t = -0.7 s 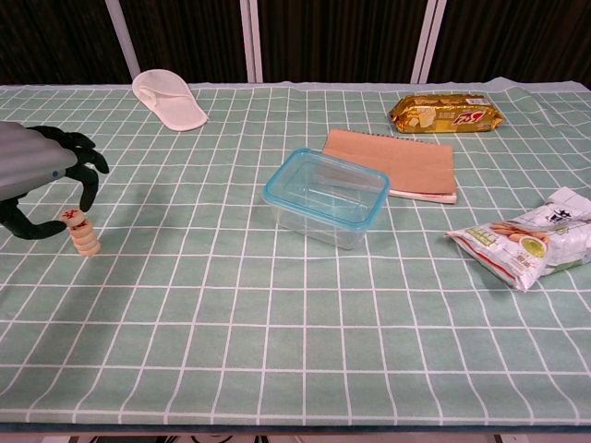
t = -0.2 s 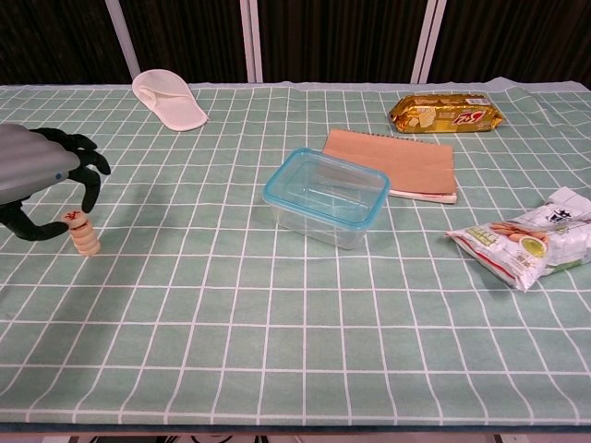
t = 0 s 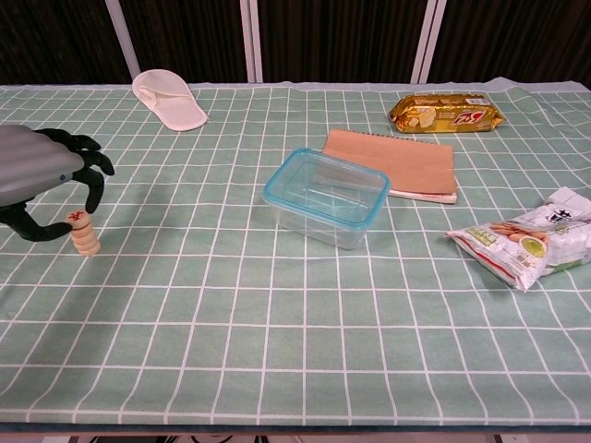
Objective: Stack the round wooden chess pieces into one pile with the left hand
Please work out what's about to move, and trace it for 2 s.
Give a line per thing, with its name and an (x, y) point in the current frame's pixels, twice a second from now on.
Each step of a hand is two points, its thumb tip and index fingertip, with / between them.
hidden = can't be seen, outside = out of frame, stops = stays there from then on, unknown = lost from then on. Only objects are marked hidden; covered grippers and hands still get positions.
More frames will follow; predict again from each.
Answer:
black five-fingered robot hand: (69, 227)/(90, 211) (69, 228)/(90, 212) (70, 228)/(91, 212) (69, 224)/(94, 204) (65, 206)/(99, 176)

